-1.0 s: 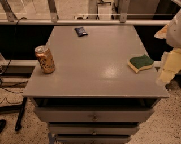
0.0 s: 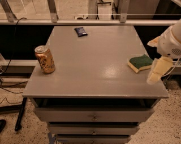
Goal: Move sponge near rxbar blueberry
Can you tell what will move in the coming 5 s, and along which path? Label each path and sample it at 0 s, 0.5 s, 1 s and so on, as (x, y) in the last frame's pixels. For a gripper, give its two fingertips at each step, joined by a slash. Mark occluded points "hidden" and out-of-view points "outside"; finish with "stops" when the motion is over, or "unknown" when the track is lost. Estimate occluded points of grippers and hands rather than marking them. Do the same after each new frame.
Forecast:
green and yellow sponge: (141, 64) (141, 64) (141, 64) (140, 57) (139, 50) (138, 49) (133, 45) (121, 38) (112, 32) (105, 30) (99, 30)
robot gripper with yellow fingers: (150, 82)/(148, 44) (145, 78)/(144, 46) (140, 74)/(140, 49) (138, 65)/(139, 46) (137, 55)/(137, 43) (135, 54)/(136, 42) (131, 51)/(132, 39) (119, 43)/(120, 33) (109, 37)/(111, 28) (101, 35)/(104, 26) (95, 35)/(98, 26)

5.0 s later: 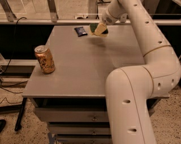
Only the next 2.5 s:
green and yellow sponge: (99, 30) (96, 30) (93, 29) (91, 36) (90, 38) (90, 38)
robot gripper with yellow fingers: (95, 35)/(98, 26) (92, 34)/(95, 26) (89, 34)/(92, 26) (88, 38)/(92, 26) (97, 38)/(101, 25) (107, 37)/(111, 24)

